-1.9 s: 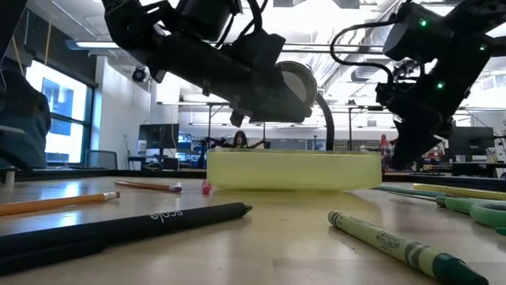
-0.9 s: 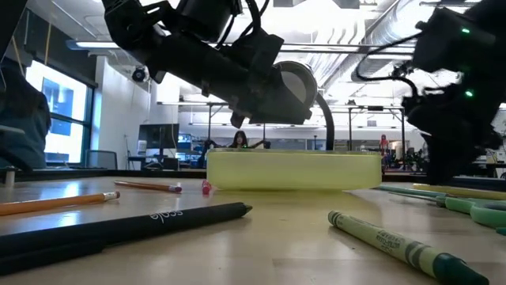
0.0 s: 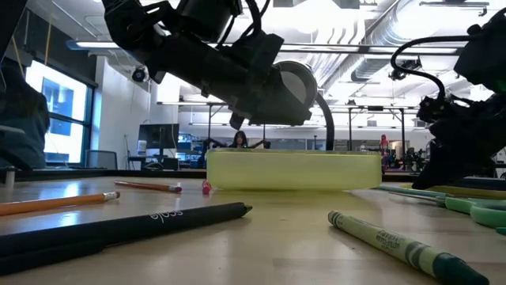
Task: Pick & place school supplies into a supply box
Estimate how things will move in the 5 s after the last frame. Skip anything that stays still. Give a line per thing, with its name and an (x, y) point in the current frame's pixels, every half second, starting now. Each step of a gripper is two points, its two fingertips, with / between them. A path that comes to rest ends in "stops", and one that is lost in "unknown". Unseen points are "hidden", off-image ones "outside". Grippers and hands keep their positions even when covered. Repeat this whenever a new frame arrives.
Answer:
yellow pen: (463, 192) (463, 192) (463, 192) (445, 184) (408, 167) (343, 139) hidden hidden hidden hidden hidden
robot's left gripper: (303, 120)/(310, 112) (302, 121)/(310, 114) (299, 130)/(306, 123) (298, 132)/(305, 126) (304, 68)/(308, 55) (288, 9)/outside outside (281, 1)/outside stops
robot's right gripper: (416, 193)/(419, 193) (422, 199)/(422, 197) (425, 203)/(425, 200) (414, 194)/(414, 193) (375, 145)/(376, 145) (309, 85)/(309, 86) (264, 155)/(265, 154) (261, 181)/(265, 177) (265, 129)/(270, 129) (369, 116)/(374, 118) outside

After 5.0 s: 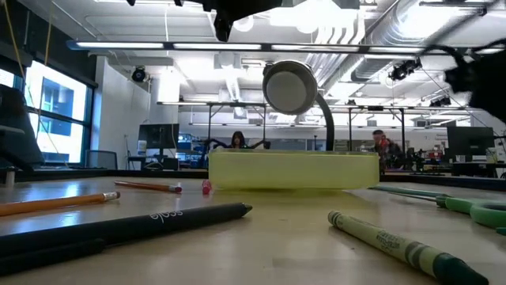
dark pen: hidden hidden hidden hidden (503, 197) (503, 197) (504, 197) (504, 197) (493, 152) (398, 78) hidden
robot's left gripper: (281, 1)/outside (280, 5)/outside (280, 5)/outside (278, 12)/outside (278, 13)/outside (278, 12)/outside (279, 9)/outside (277, 15)/outside (277, 18)/(280, 2) (274, 1)/outside outside
robot's right gripper: outside outside outside outside (447, 203)/(448, 196) outside/(500, 181) outside outside (476, 157)/(475, 157) (331, 47)/(331, 47) (266, 121)/(267, 121)

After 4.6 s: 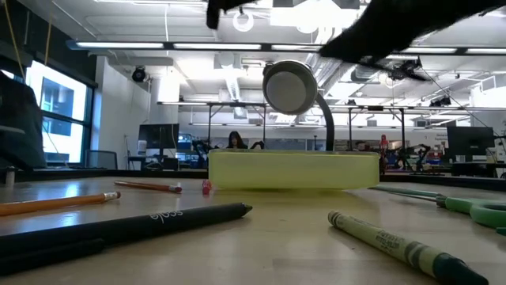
translucent yellow supply box: (294, 170) (294, 170) (294, 170) (294, 170) (294, 170) (294, 170) (294, 170) (294, 170) (288, 170) (284, 169) (284, 169)
robot's left gripper: outside outside (247, 0)/outside (244, 11)/outside (229, 42)/(234, 31) stops
robot's right gripper: (318, 57)/(318, 58) (262, 123)/(262, 123) (261, 171)/(263, 170) (254, 117)/(257, 118) (331, 110)/(330, 109) (370, 131)/(378, 133) (371, 156)/(380, 158) (373, 167)/(383, 169) (366, 183)/(377, 183) (373, 188)/(383, 187) (382, 193)/(388, 187)

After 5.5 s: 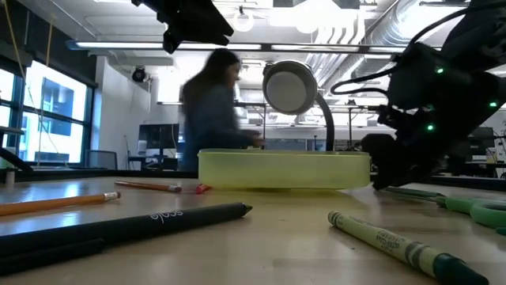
translucent yellow supply box: (284, 169) (281, 169) (278, 169) (277, 169) (275, 169) (275, 169) (272, 169) stops
green pen: (408, 192) (407, 192) (405, 192) (404, 192) (404, 192) (405, 192) (409, 191) (365, 165) (309, 132) hidden hidden
pink pen: (202, 188) (201, 188) (200, 188) (200, 188) (200, 188) (200, 188) (196, 188) stops
robot's left gripper: (229, 43)/(233, 32) (229, 43)/(233, 32) (229, 43)/(233, 32) (229, 43)/(233, 32) (229, 43)/(233, 32) (229, 43)/(233, 32) (229, 43)/(233, 31) (229, 42)/(233, 31) (234, 35)/(238, 23) (236, 27)/(240, 15) (236, 26)/(240, 14)
robot's right gripper: (377, 190)/(387, 189) (378, 201)/(388, 199) (366, 197)/(375, 197) (368, 198)/(374, 198) (362, 198)/(374, 198) (364, 198)/(374, 197) (364, 191)/(365, 191) (348, 128)/(348, 128) (284, 95)/(284, 95) (224, 147)/(225, 147) (231, 170)/(237, 170)

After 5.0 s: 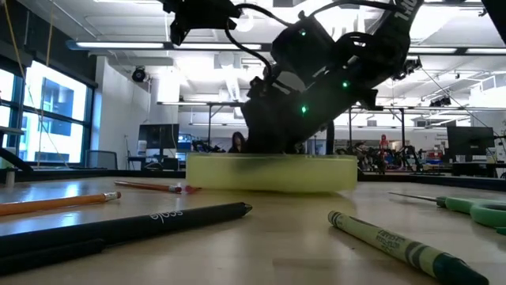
robot's left gripper: (236, 26)/(240, 14) (202, 66)/(203, 56) (179, 80)/(179, 66) (199, 73)/(196, 49) (235, 47)/(231, 25) (234, 46)/(230, 23) (234, 46)/(231, 23) (238, 49)/(237, 26) stops
robot's right gripper: (231, 170)/(237, 170) (242, 88)/(248, 93) (315, 62)/(315, 71) (383, 88)/(379, 97) outside outside outside outside outside outside (398, 110)/(398, 110)

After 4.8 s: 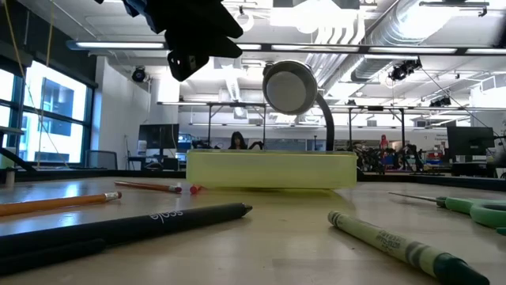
robot's right gripper: (501, 161)/(501, 161) (310, 106)/(310, 106) (264, 161)/(265, 161) (259, 159)/(262, 158) (318, 106)/(317, 109) (448, 136)/(446, 138) outside outside (478, 215)/(478, 215) (434, 215)/(434, 213) (421, 214)/(422, 211)

